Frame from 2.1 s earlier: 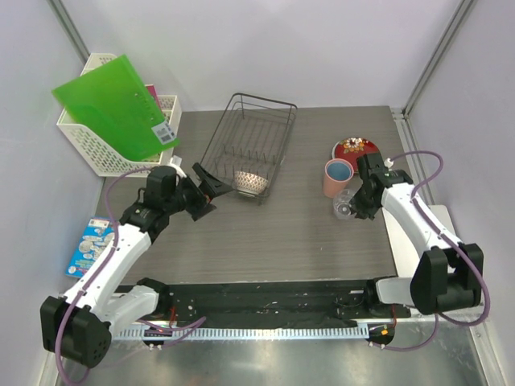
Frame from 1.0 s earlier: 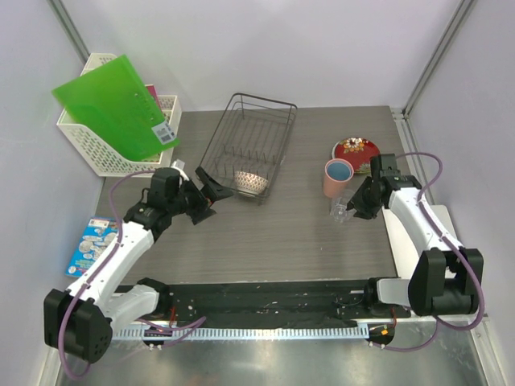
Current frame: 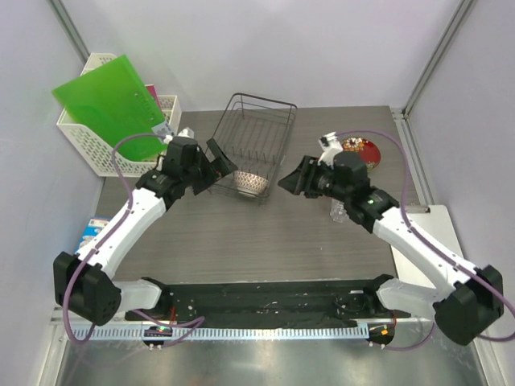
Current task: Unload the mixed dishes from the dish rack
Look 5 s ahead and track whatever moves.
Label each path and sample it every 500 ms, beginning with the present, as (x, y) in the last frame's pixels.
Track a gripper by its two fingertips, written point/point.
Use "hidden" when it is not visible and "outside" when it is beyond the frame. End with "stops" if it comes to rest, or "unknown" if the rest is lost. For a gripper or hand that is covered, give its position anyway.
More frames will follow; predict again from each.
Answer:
brown and white patterned bowl: (250, 183) (250, 183) (250, 183) (250, 183) (249, 184) (249, 184) (249, 184) (250, 184) (253, 182) (256, 178) (257, 173)
robot's left gripper: (213, 182)/(235, 167) (199, 190)/(222, 175) (196, 202)/(219, 188) (197, 206)/(220, 192) (198, 209)/(221, 195) (199, 210)/(222, 197) stops
robot's right gripper: (280, 183)/(291, 183) (255, 176)/(269, 171) (248, 176)/(258, 171) (247, 178)/(252, 174) (246, 177)/(249, 174) (246, 179)/(248, 177) (246, 181)/(247, 179) (246, 179)/(248, 178) (253, 175)/(254, 174) (253, 170)/(253, 170) (253, 162)/(254, 162)

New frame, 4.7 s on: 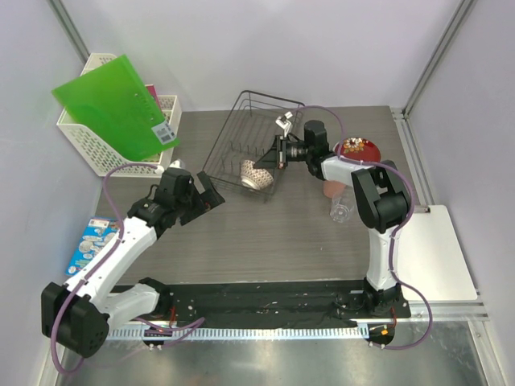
brown and white patterned bowl: (257, 175) (257, 170) (260, 160) (257, 161) (285, 181) (273, 222) (257, 238) (250, 240) (256, 236) (257, 237) (273, 229)
robot's left gripper: (199, 213)/(223, 200) (200, 213)/(223, 200) (200, 213)/(223, 200) (200, 212)/(223, 199) (197, 206)/(220, 194) (210, 201)/(231, 196) (226, 212)/(243, 214) (230, 221)/(247, 224) (238, 226)/(247, 228) (244, 229)/(245, 229) (243, 217)/(243, 217)
robot's right gripper: (254, 166)/(255, 166) (254, 161)/(254, 161) (255, 151)/(255, 150) (248, 162)/(249, 161) (268, 192)/(269, 190) (261, 238)/(261, 236) (245, 258)/(246, 256) (239, 259)/(240, 258) (243, 256)/(243, 254) (241, 259)/(243, 252) (247, 242)/(266, 216)

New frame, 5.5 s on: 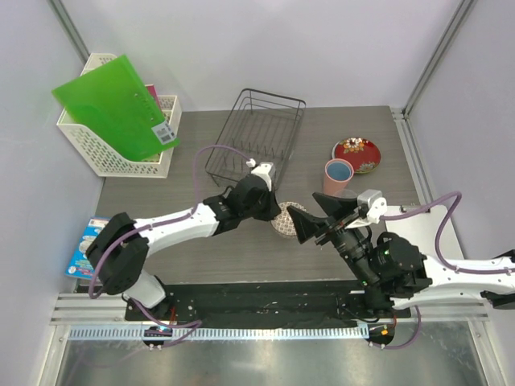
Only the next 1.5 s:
brown and white patterned bowl: (290, 220) (306, 218) stops
robot's left gripper: (280, 210)/(280, 210) (294, 209)/(294, 209) (285, 201)/(302, 204) (263, 179)/(290, 181)

